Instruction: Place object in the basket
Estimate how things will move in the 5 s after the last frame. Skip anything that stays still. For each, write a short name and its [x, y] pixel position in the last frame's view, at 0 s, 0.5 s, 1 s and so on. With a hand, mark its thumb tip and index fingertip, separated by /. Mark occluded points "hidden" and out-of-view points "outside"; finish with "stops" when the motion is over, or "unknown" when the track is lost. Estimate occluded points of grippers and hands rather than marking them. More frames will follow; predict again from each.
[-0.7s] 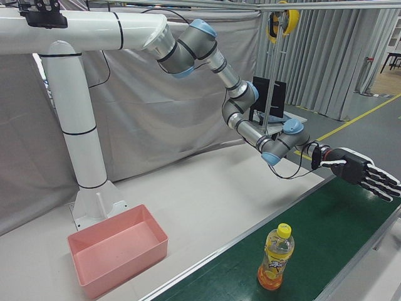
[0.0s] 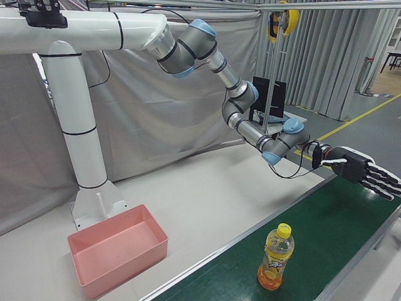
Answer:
five-fingered robot hand: [321, 162]/[400, 183] [320, 165]/[400, 188] [312, 171]/[395, 200] [300, 181]/[385, 217] [290, 191]/[376, 231] [280, 201]/[367, 245] [271, 210]/[358, 260] [263, 217]/[350, 274] [254, 225]/[342, 288] [248, 232]/[332, 298] [254, 241]/[303, 278]

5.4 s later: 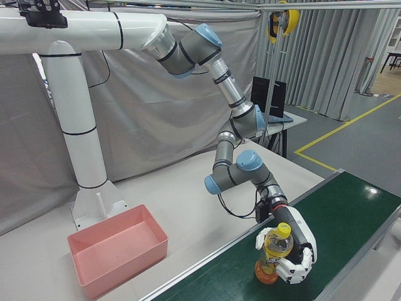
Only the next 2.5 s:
iced tea bottle with yellow cap: [274, 254] [267, 247] [238, 234] [187, 225] [148, 224] [125, 224]
five-fingered robot hand: [258, 248]/[279, 261] [254, 241]/[274, 253] [226, 226]/[243, 240] [174, 216]/[185, 232] [136, 212]/[143, 231] [115, 211]/[118, 231]

